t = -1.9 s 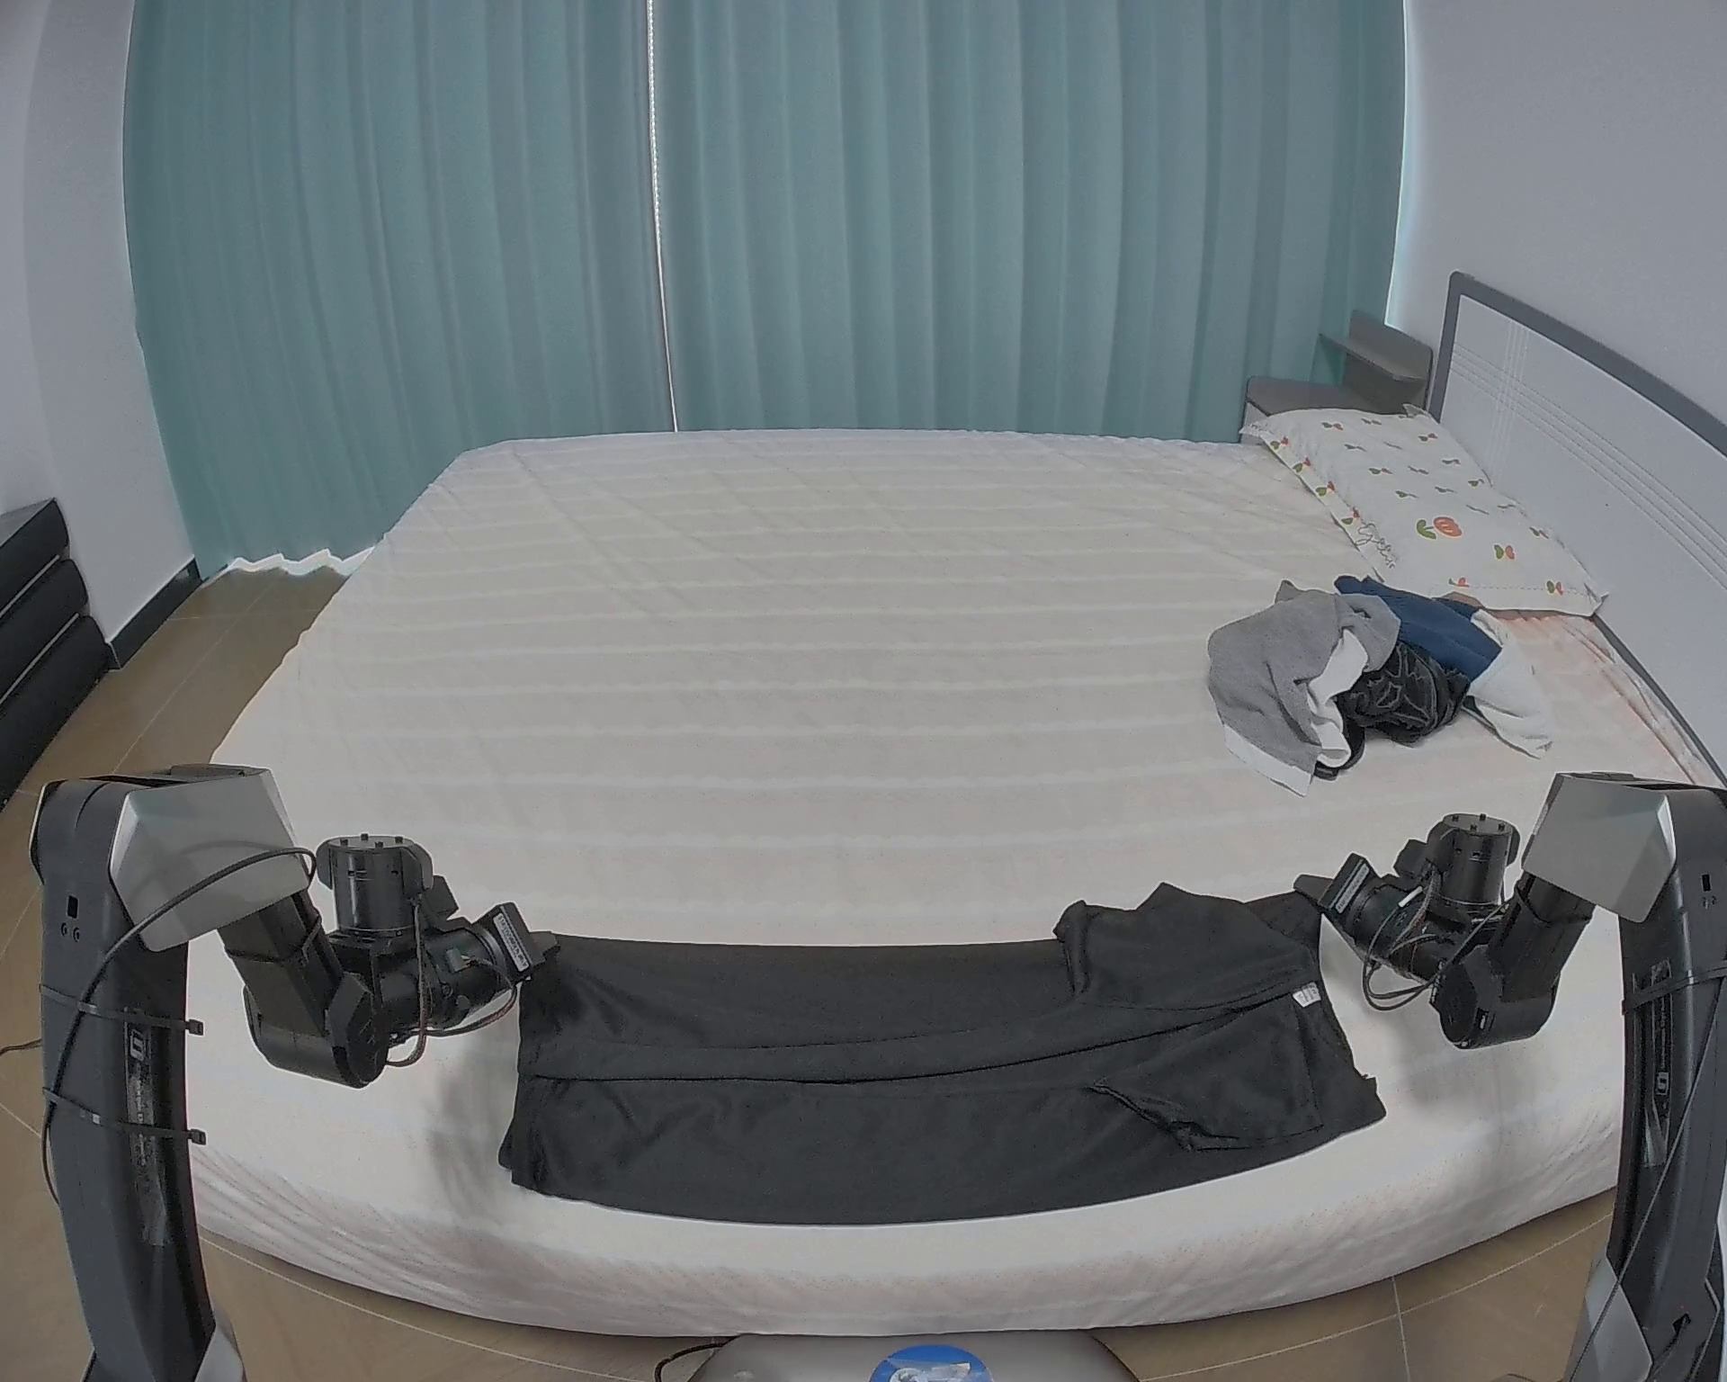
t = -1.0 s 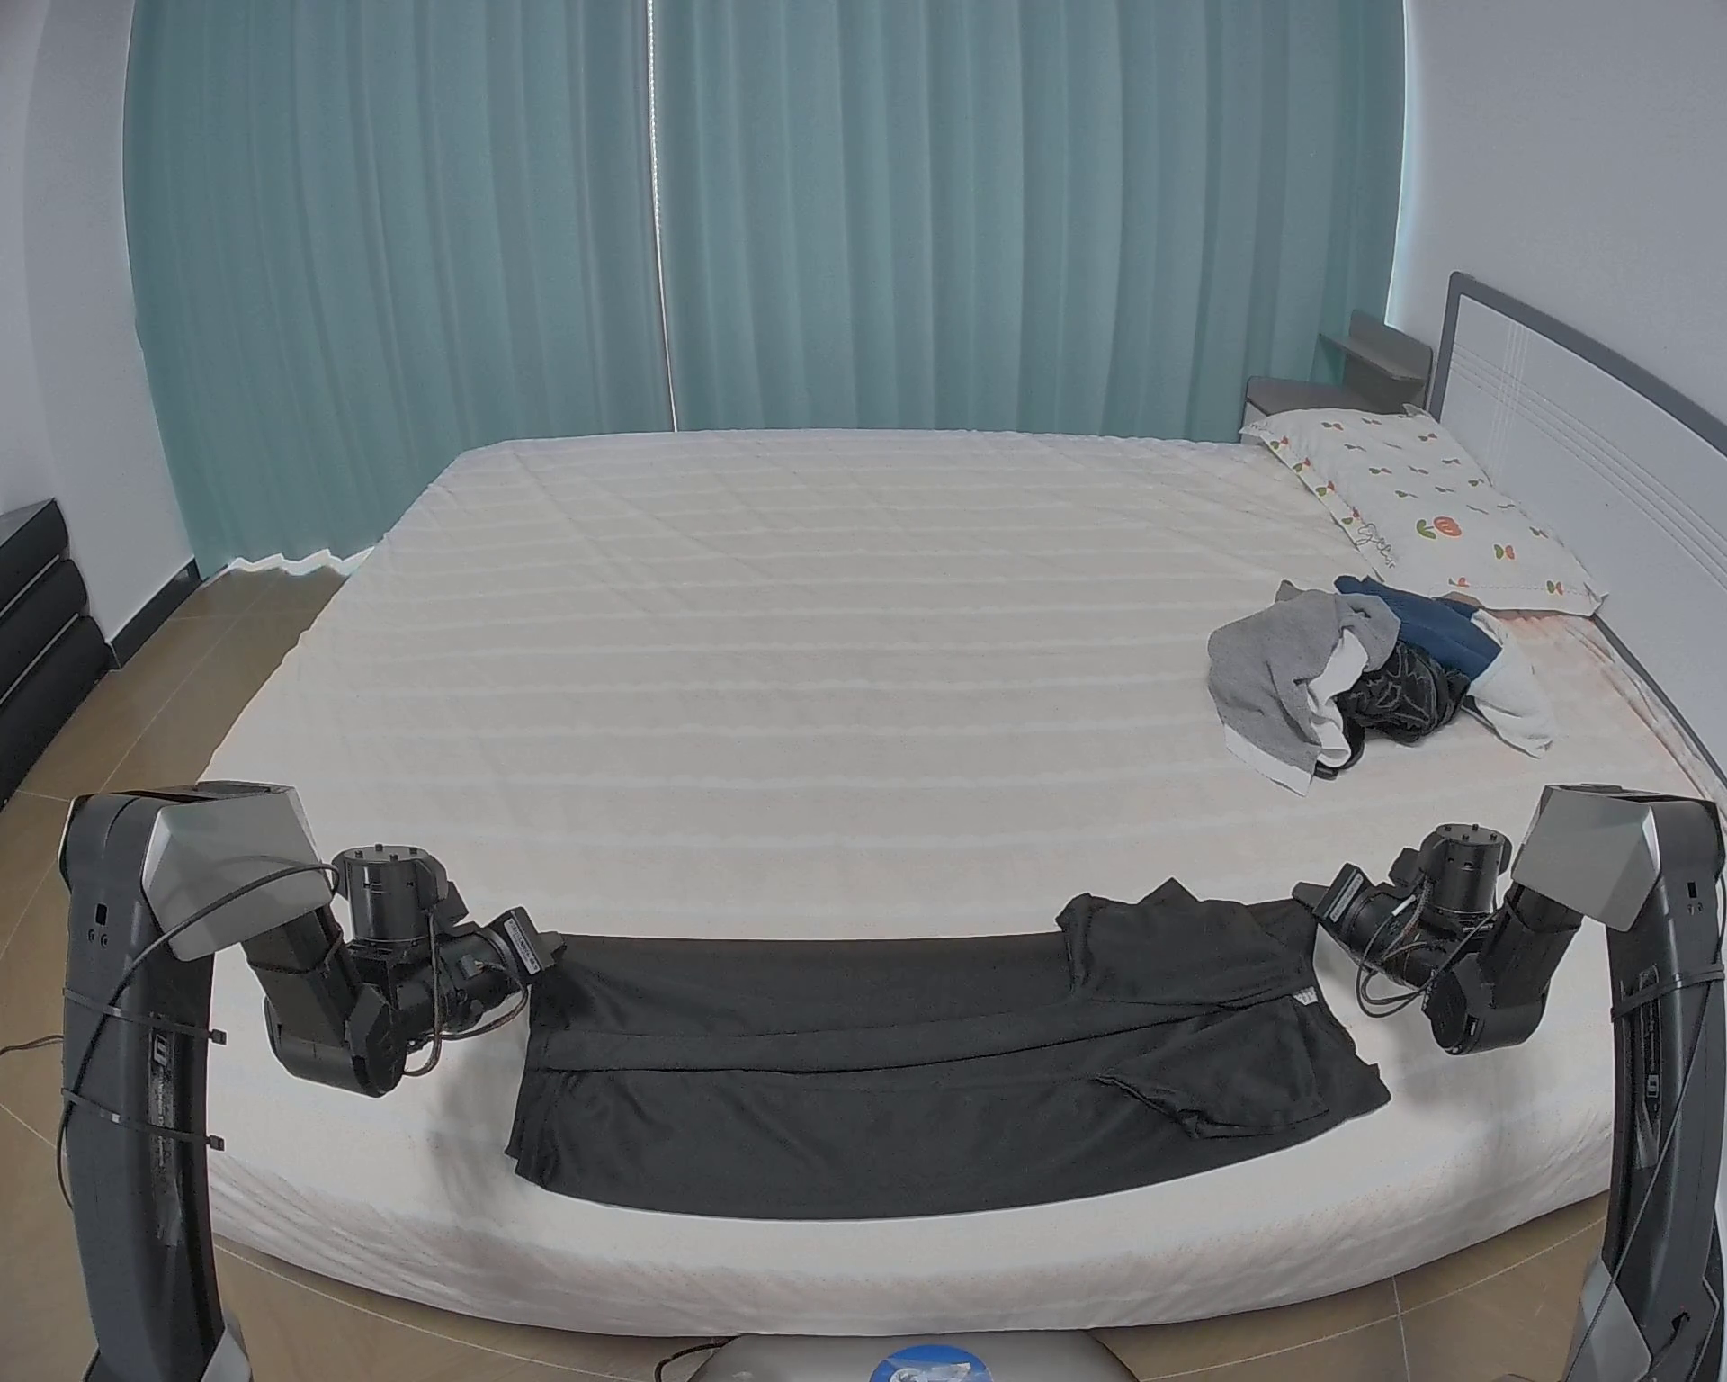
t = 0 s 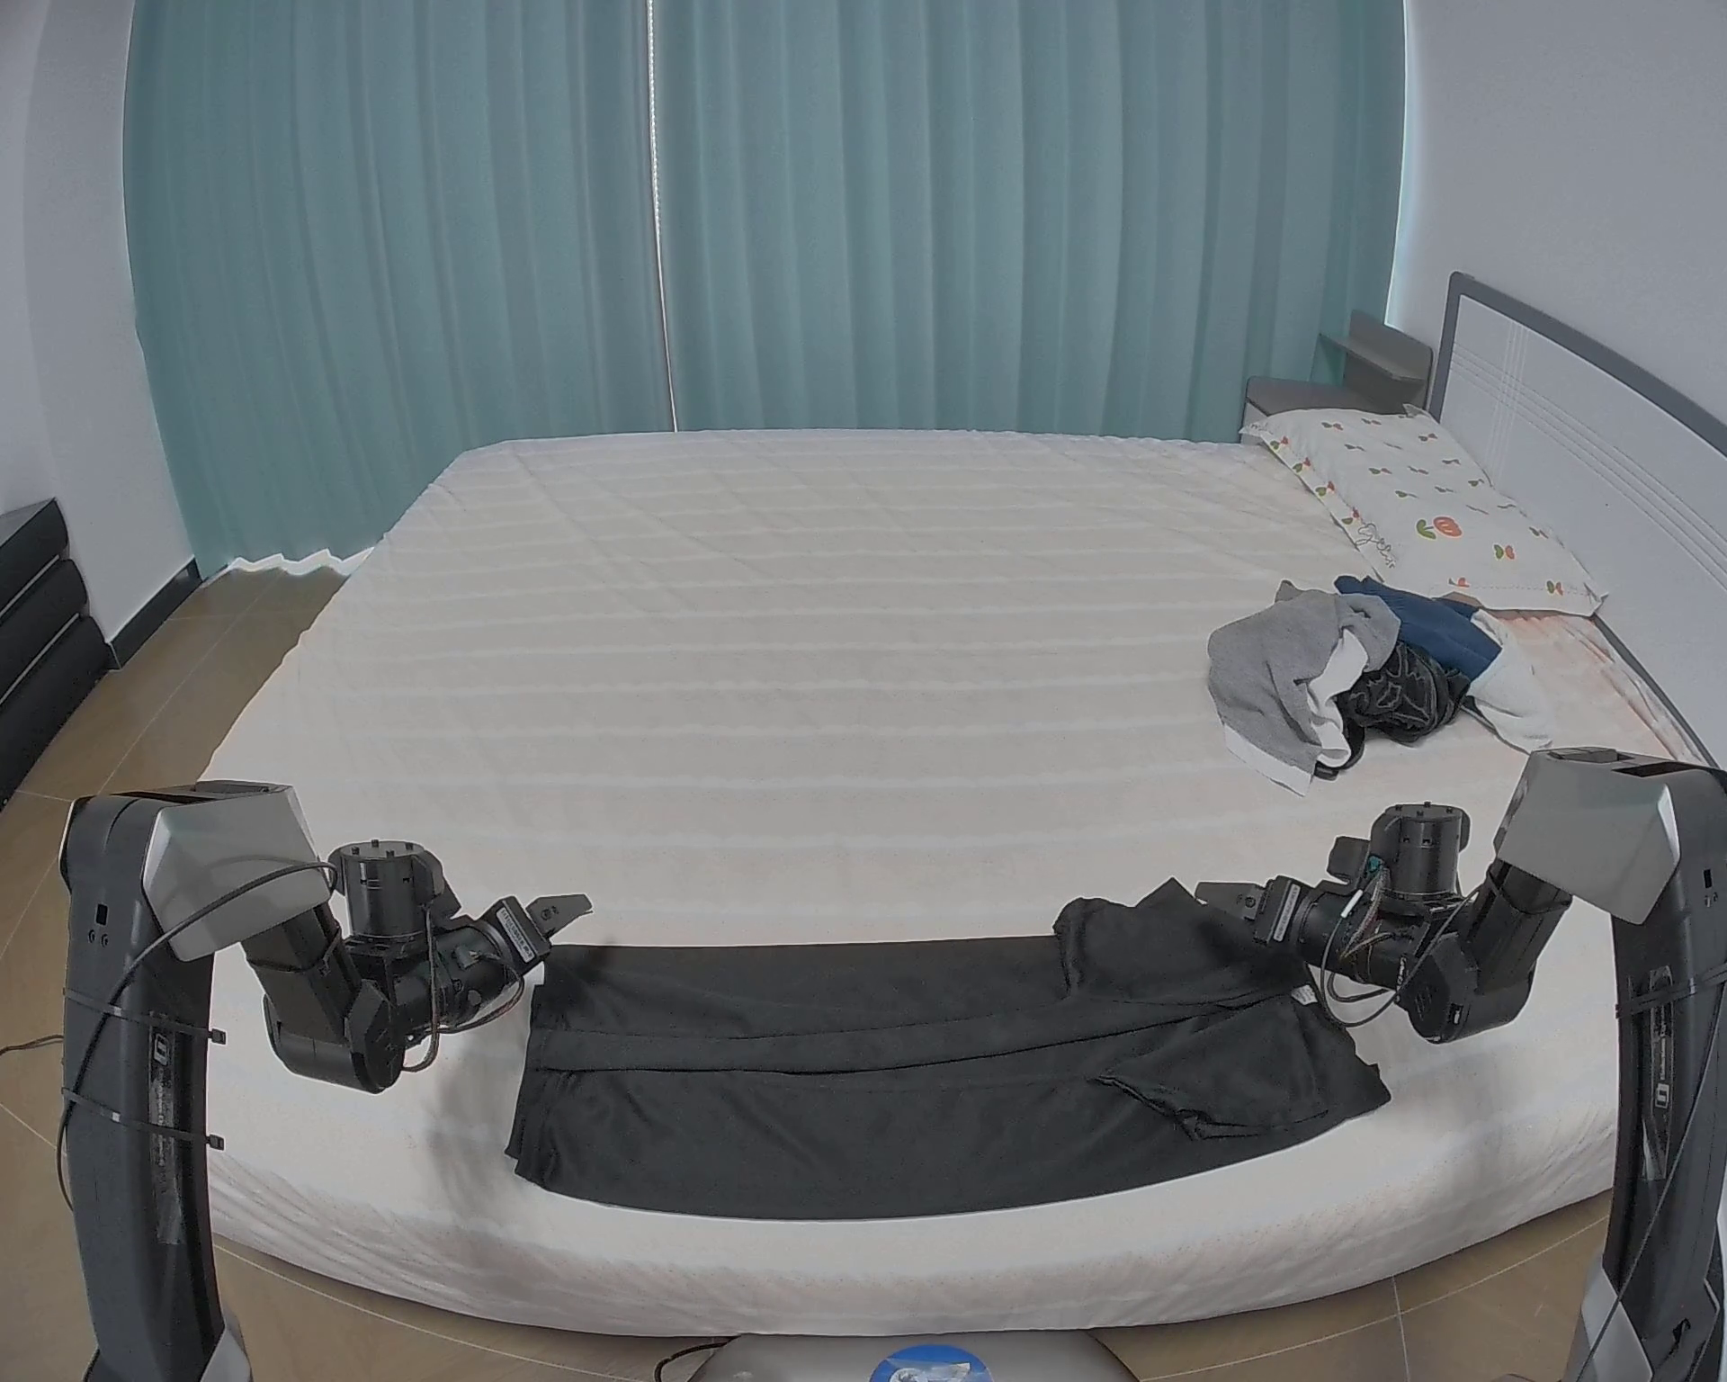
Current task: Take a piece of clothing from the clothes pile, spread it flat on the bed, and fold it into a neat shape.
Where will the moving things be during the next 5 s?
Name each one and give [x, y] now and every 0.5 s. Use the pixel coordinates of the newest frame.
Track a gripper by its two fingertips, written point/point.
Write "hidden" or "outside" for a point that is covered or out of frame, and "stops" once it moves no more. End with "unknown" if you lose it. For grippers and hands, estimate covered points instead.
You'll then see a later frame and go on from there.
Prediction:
robot's right gripper: [1206, 880]/[1273, 908] [1193, 884]/[1261, 910] [1236, 906]/[1240, 907] [1255, 926]/[1259, 927] [1266, 967]/[1269, 968] [1239, 960]/[1299, 972] [1172, 890]/[1252, 900] [1075, 908]/[1172, 911] [1063, 915]/[1145, 910] [1094, 919]/[1099, 919] [1053, 906]/[1157, 902]

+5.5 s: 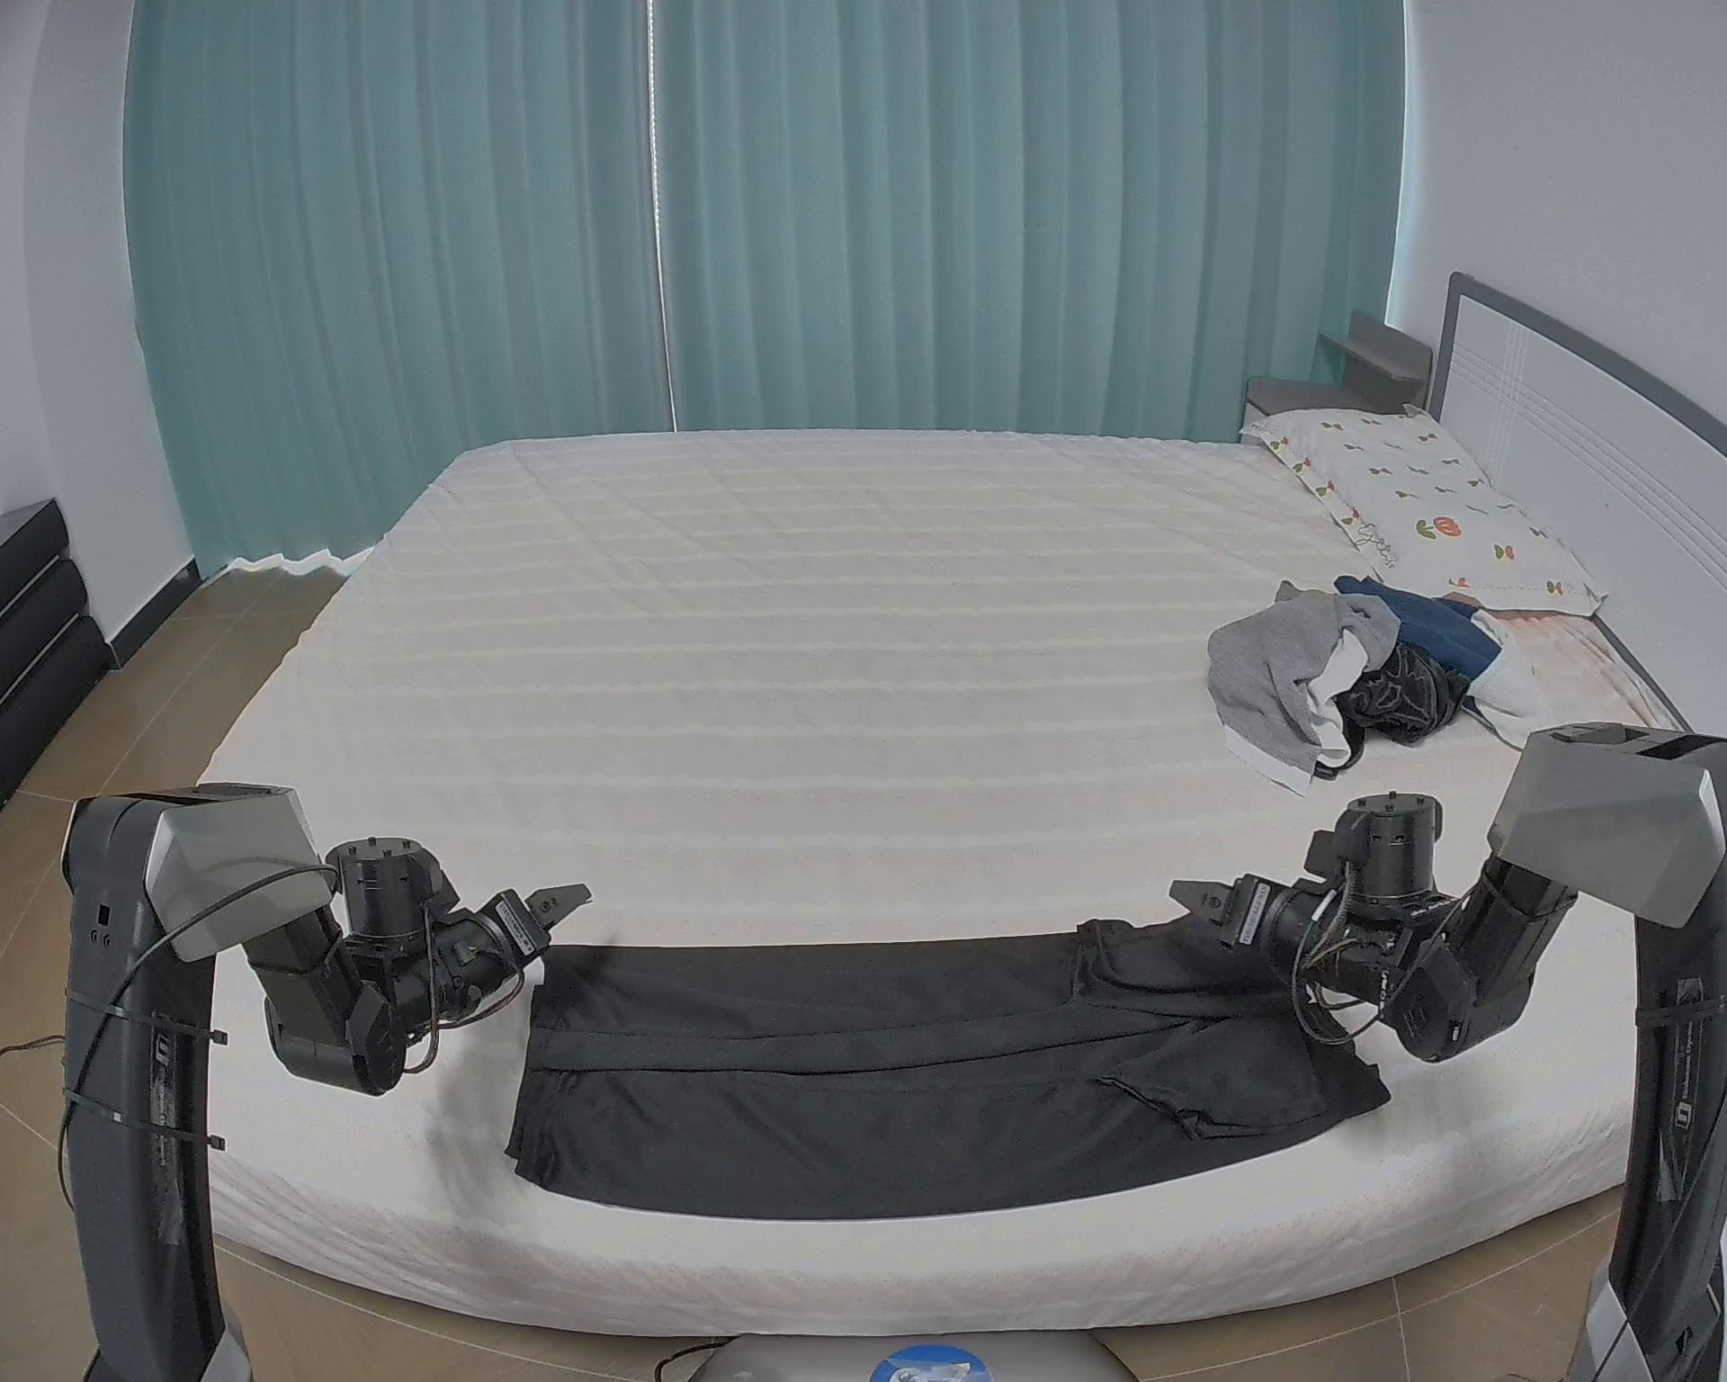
robot's left gripper: [518, 944]/[584, 891] [518, 943]/[584, 890] [518, 945]/[584, 892] [502, 929]/[566, 873] [472, 1012]/[528, 933] [474, 1091]/[521, 998] [487, 1054]/[535, 964] [505, 1060]/[555, 974] stops
robot's right gripper: [1179, 880]/[1265, 908] [1203, 923]/[1272, 949] [1260, 960]/[1263, 961] [1240, 912]/[1314, 950] [1270, 933]/[1322, 1010] [1245, 1033]/[1298, 1110] [1175, 1090]/[1244, 1155] [1143, 1056]/[1214, 1117] [1141, 1046]/[1217, 1101] [1109, 1053]/[1189, 1099] [1080, 1108]/[1171, 1135]

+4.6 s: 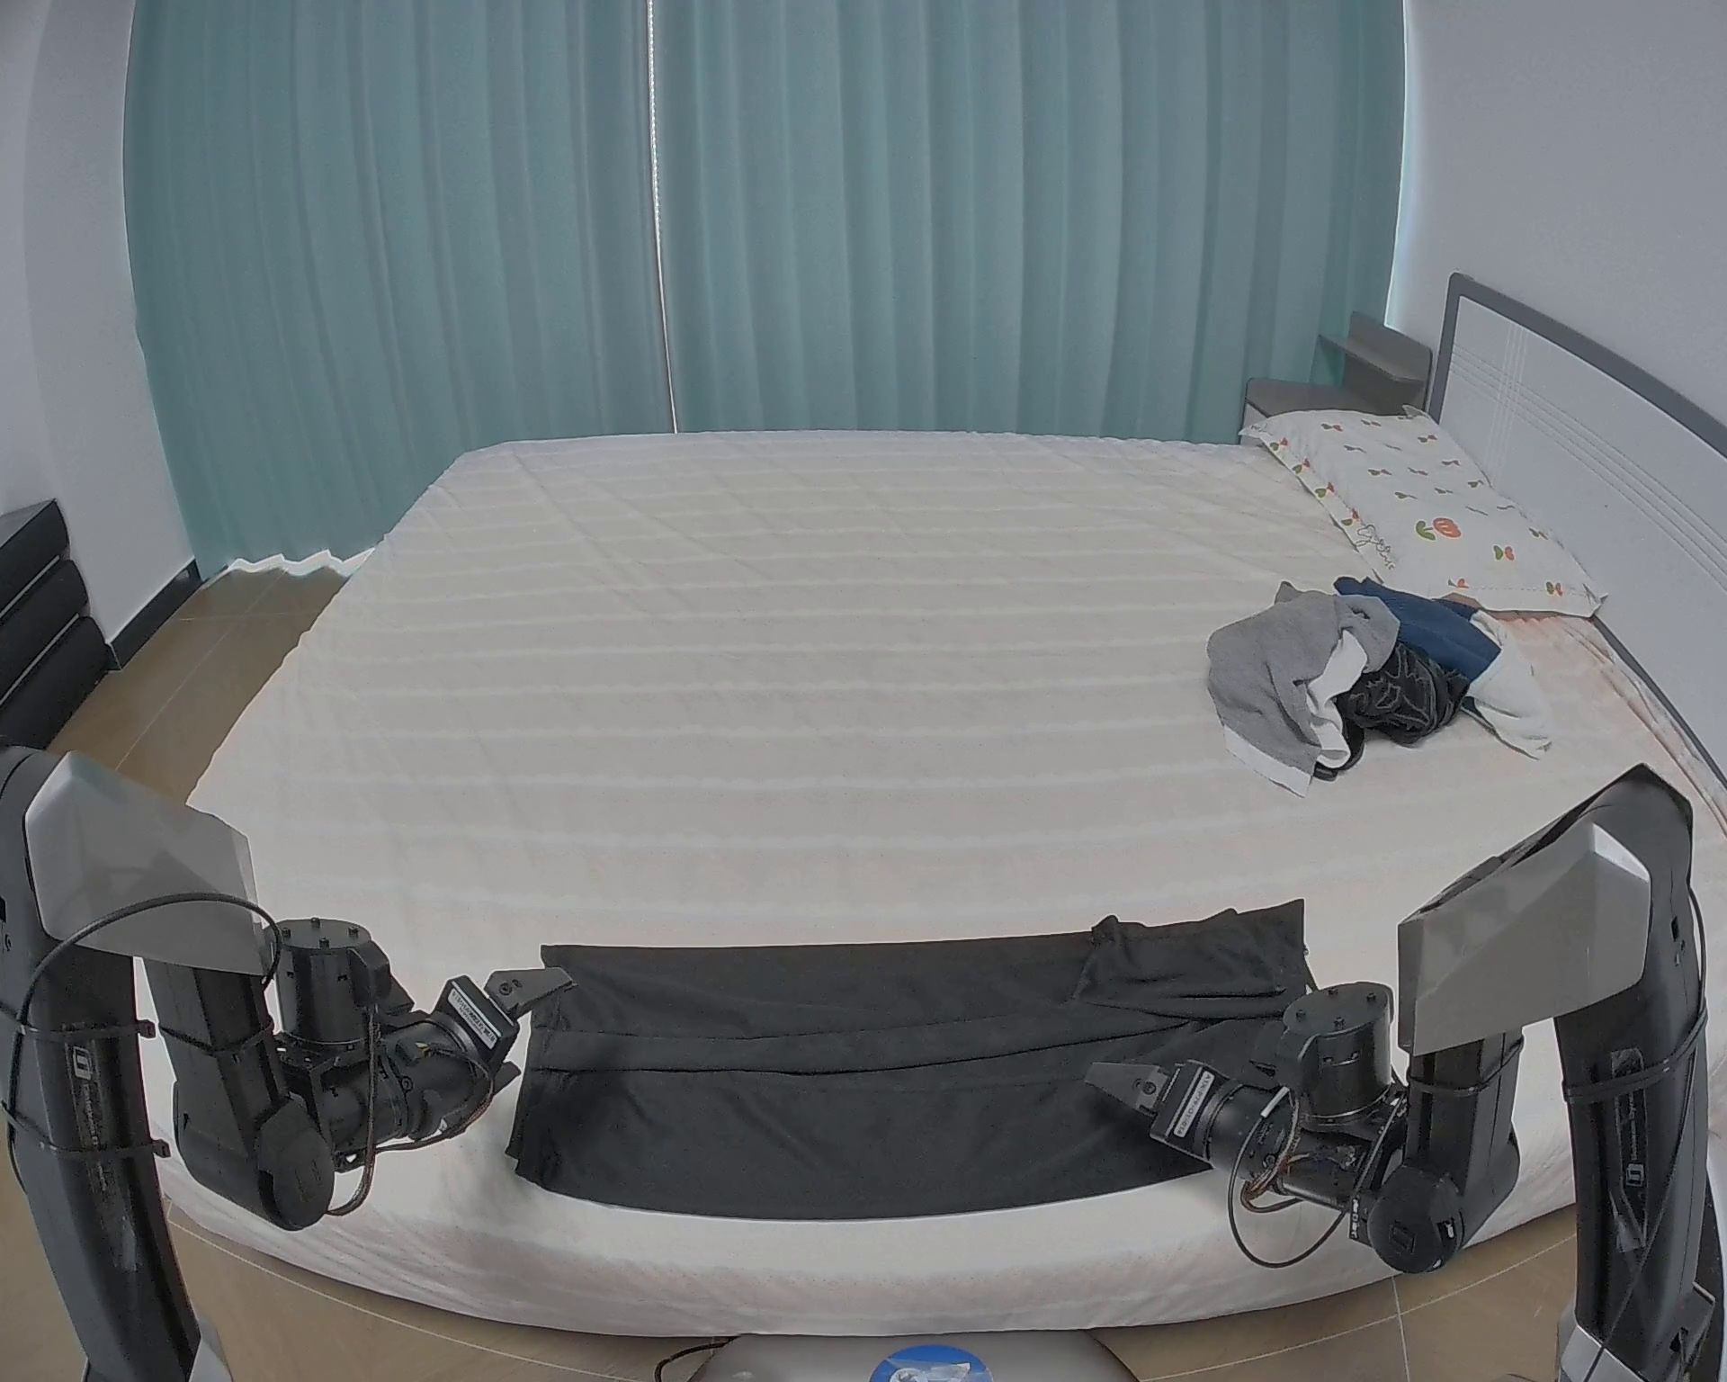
black T-shirt: [942, 1069] [942, 1069] [942, 1069] [942, 1069] [942, 1069] [942, 1069] [942, 1069] [942, 1069] [929, 1069] [897, 1069] [870, 1071]
robot's right gripper: [1100, 1060]/[1181, 1103] [1084, 1117]/[1175, 1143] [1153, 1095]/[1239, 1127] [1256, 1043]/[1325, 1090] [1272, 1045]/[1338, 1092] [1271, 1052]/[1318, 1085] [1304, 1087]/[1307, 1090] [1293, 1030]/[1351, 1086] [1328, 958]/[1364, 1035] stops

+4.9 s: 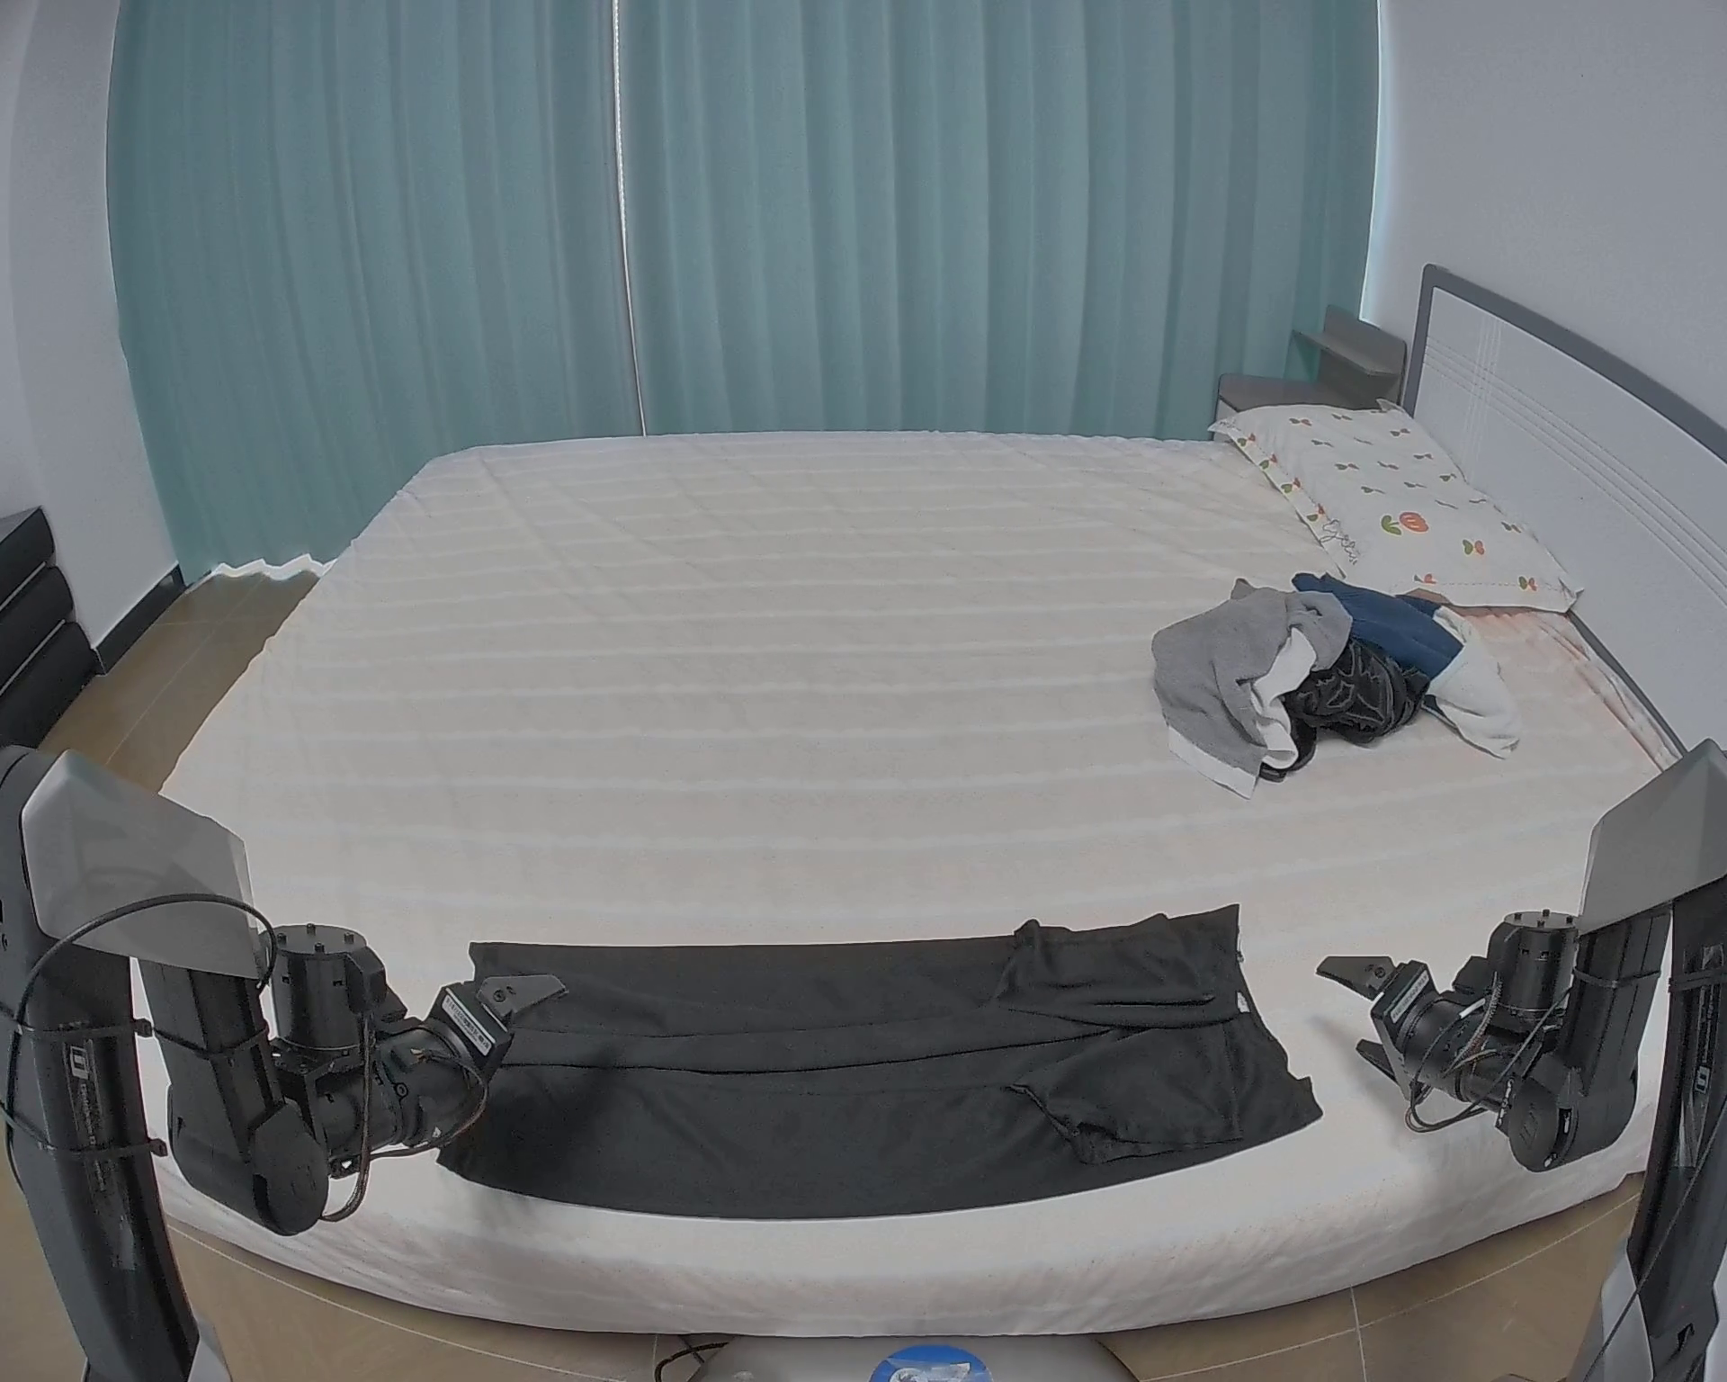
black T-shirt: [872, 1069] [863, 1080] [863, 1080] [863, 1080] [863, 1080] [863, 1080] [863, 1080] [863, 1069] [866, 1040] [862, 1034] [841, 1034]
robot's left gripper: [505, 1070]/[556, 985] [433, 988]/[499, 921] [429, 1007]/[510, 966] [440, 1047]/[523, 1011] [445, 1037]/[530, 1008] [487, 1044]/[495, 1042] [482, 1041]/[488, 1038] [480, 1031]/[487, 1028] [500, 993]/[505, 989] [519, 978]/[525, 974] [535, 958]/[541, 955]

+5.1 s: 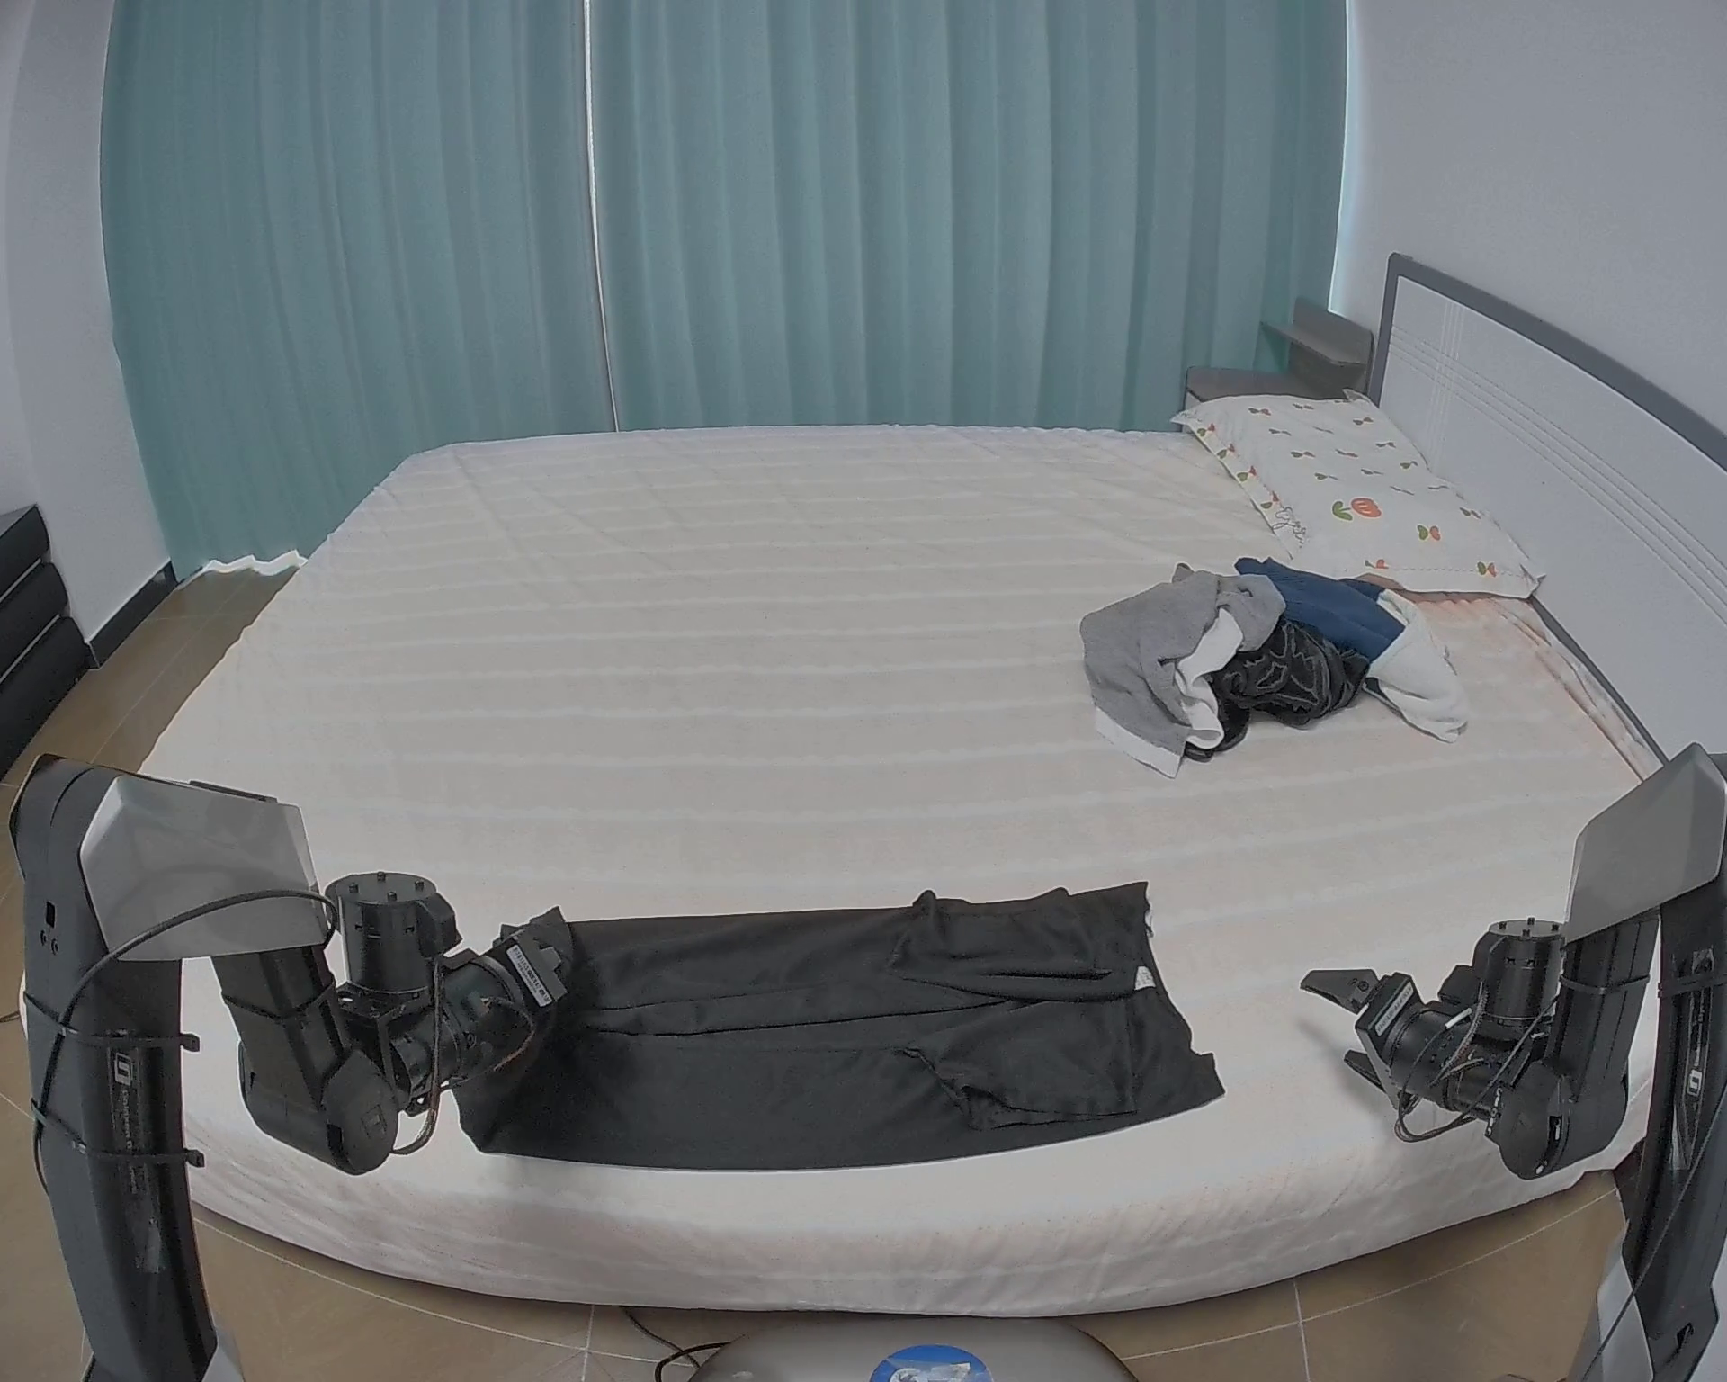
black T-shirt: [837, 1034] [771, 1028] [702, 1026] [651, 1031] [642, 1039] [643, 1033] [657, 1032] [746, 1038] [867, 1041] [928, 1045] [971, 1050]
robot's left gripper: [546, 958]/[552, 955] [612, 946]/[619, 943] [696, 926]/[704, 922] [749, 905]/[757, 901] [714, 943]/[812, 870] [630, 975]/[716, 889] [537, 1005]/[591, 906] [522, 1019]/[574, 922] stops
robot's right gripper: [1314, 972]/[1354, 1047] [1314, 974]/[1354, 1048] [1311, 981]/[1354, 1053] [1310, 984]/[1353, 1055] [1309, 985]/[1353, 1056] [1309, 986]/[1353, 1057] [1310, 985]/[1353, 1056] [1309, 986]/[1353, 1056] [1300, 986]/[1346, 1055] [1173, 1004]/[1252, 1052] [1082, 990]/[1188, 1024]

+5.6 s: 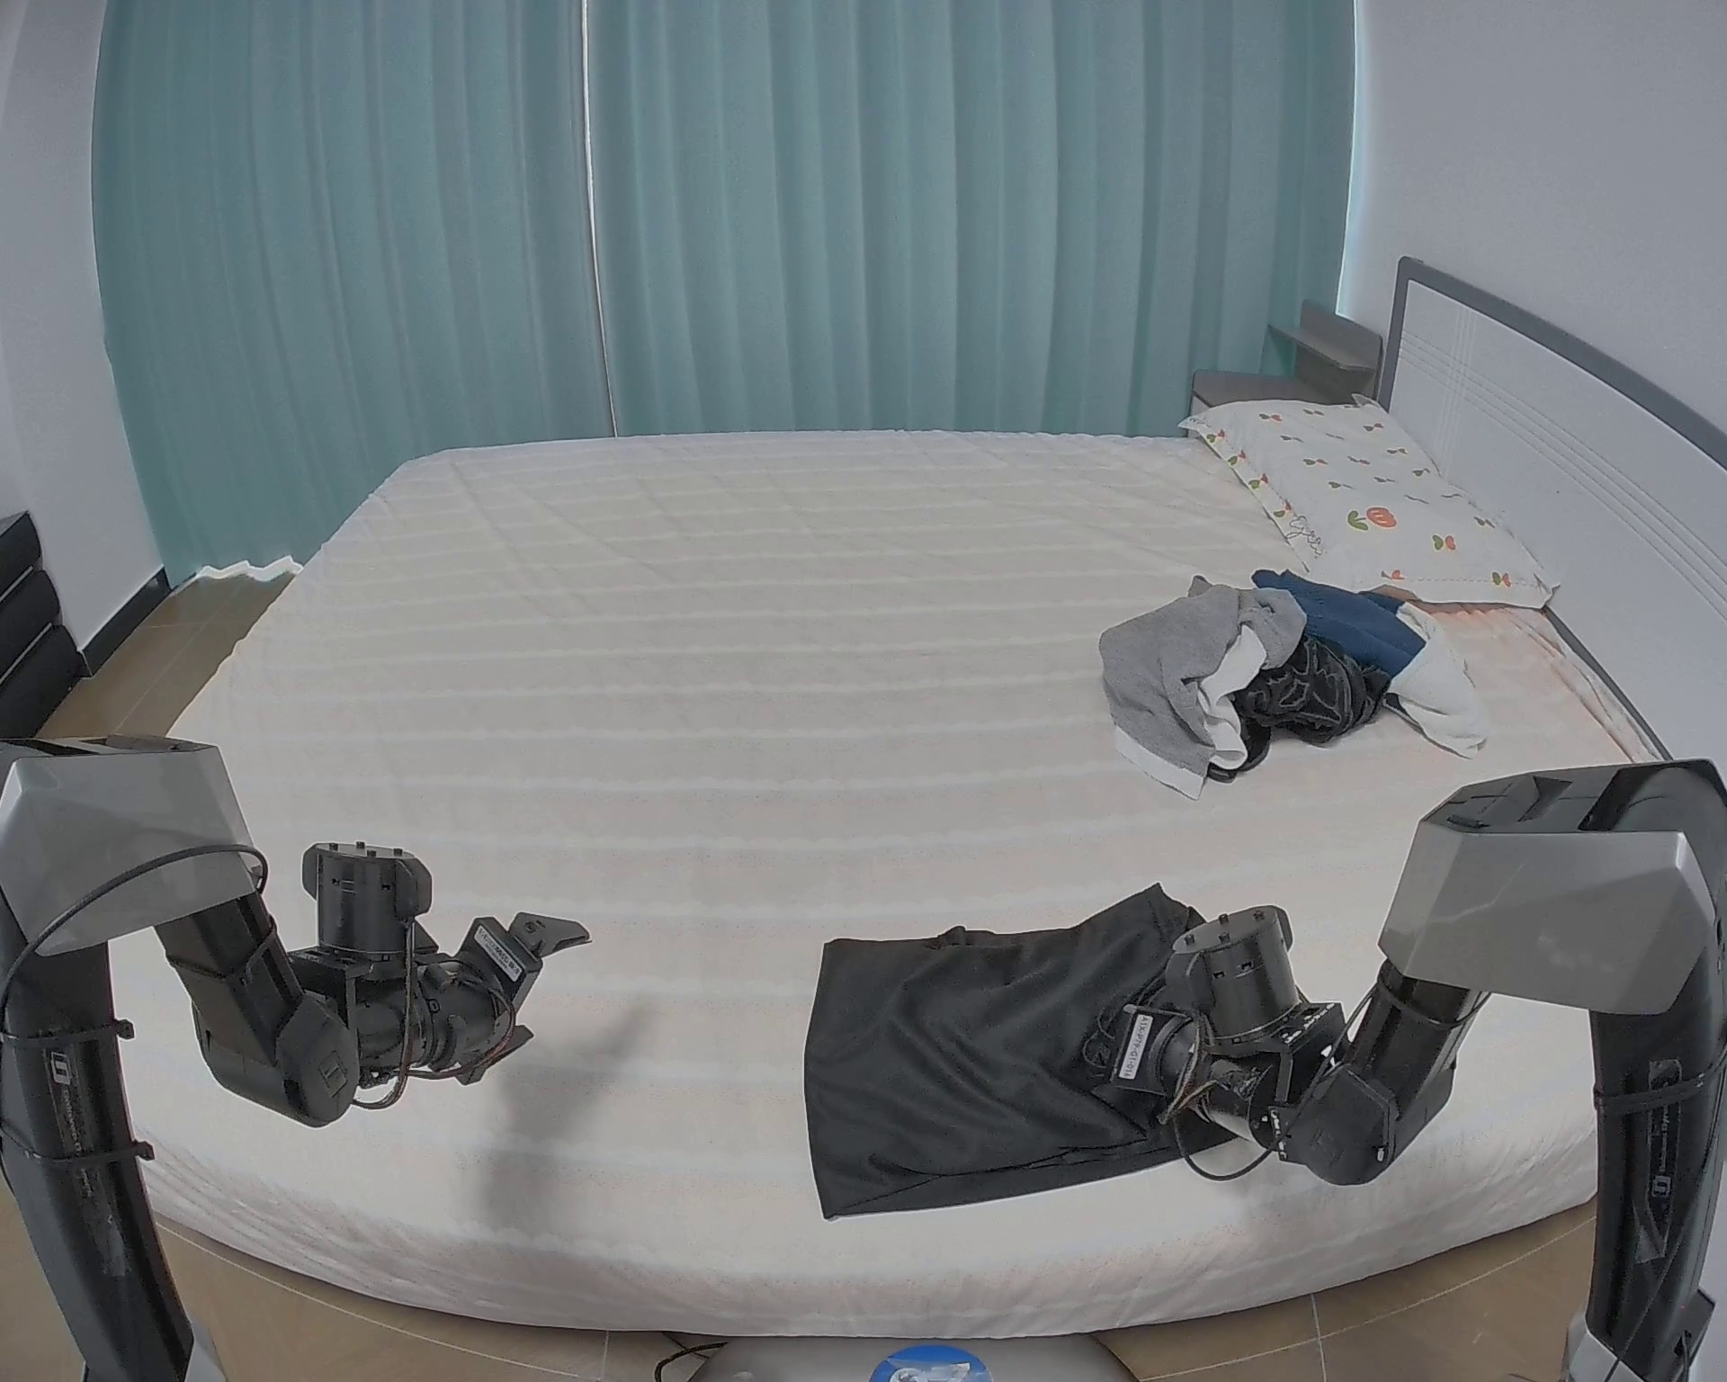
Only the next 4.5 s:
black T-shirt: [1023, 1055] [1023, 1055] [1023, 1055] [1023, 1055] [1023, 1055] [1025, 1055] [1029, 1055] [1032, 1063] [1035, 1080] [1036, 1088]
robot's right gripper: [1142, 1022]/[1148, 1023] [1205, 1048]/[1211, 1049] [1197, 1022]/[1301, 1036] [1182, 968]/[1289, 985] [1115, 1024]/[1231, 1026] [1182, 1061]/[1297, 1054] [1255, 1082]/[1361, 1079] [1236, 966]/[1329, 994] [1163, 874]/[1237, 934] [1149, 888]/[1201, 933]

